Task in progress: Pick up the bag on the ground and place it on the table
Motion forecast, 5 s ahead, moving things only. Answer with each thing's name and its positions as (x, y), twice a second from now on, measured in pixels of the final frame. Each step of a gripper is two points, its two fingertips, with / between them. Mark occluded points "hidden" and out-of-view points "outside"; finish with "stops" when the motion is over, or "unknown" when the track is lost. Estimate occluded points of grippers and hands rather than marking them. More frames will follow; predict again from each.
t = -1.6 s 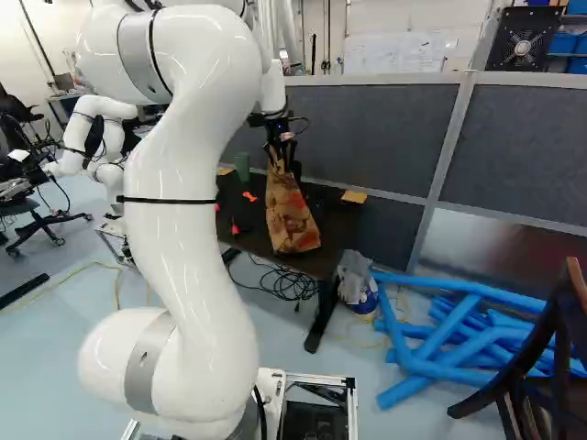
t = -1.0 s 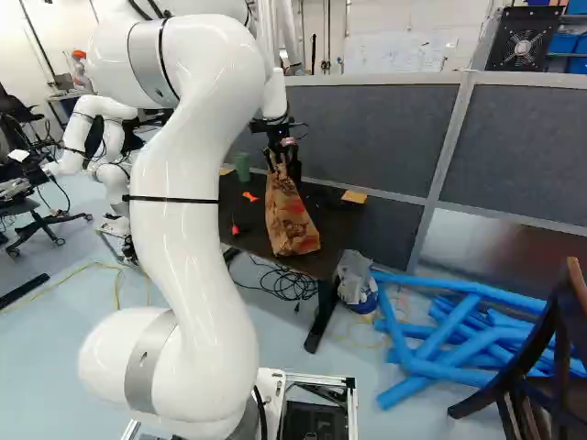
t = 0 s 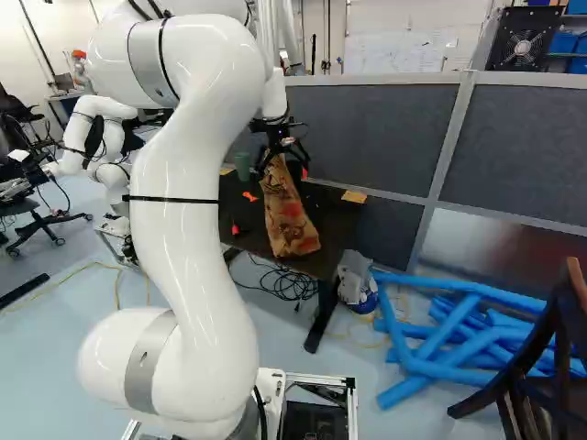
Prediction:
brown paper bag: (288, 211) (288, 211) (288, 211) (288, 211) (288, 211) (288, 211) (288, 210) (290, 205) (292, 197) (295, 188) (297, 181)
black gripper with orange fingertips: (262, 182)/(305, 178) (260, 177)/(302, 172) (258, 172)/(300, 167) (252, 168)/(297, 162) (248, 163)/(295, 157) (244, 159)/(293, 154) stops

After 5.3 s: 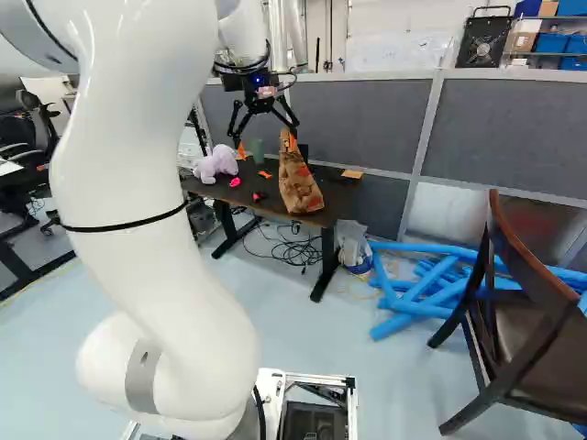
black gripper with orange fingertips: (244, 159)/(292, 151) (244, 159)/(292, 151) (244, 159)/(292, 151) (245, 163)/(292, 153) (248, 169)/(294, 158) (250, 176)/(296, 165) (252, 182)/(298, 172) (252, 188)/(299, 179) (253, 194)/(300, 186) (254, 201)/(300, 194) (255, 207)/(301, 202)

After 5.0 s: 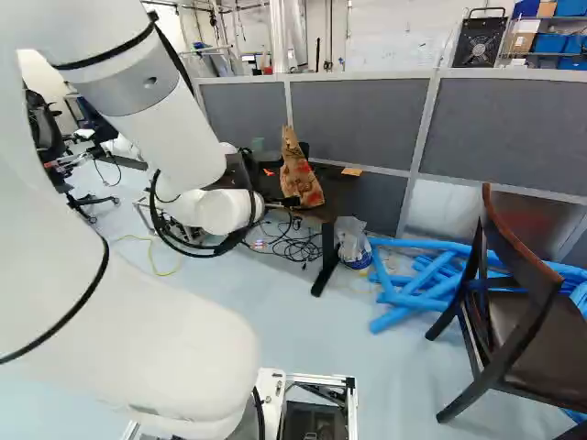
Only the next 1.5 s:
black gripper with orange fingertips: (255, 207)/(301, 202) (254, 215)/(300, 212) (253, 221)/(300, 218) (253, 222)/(300, 219)

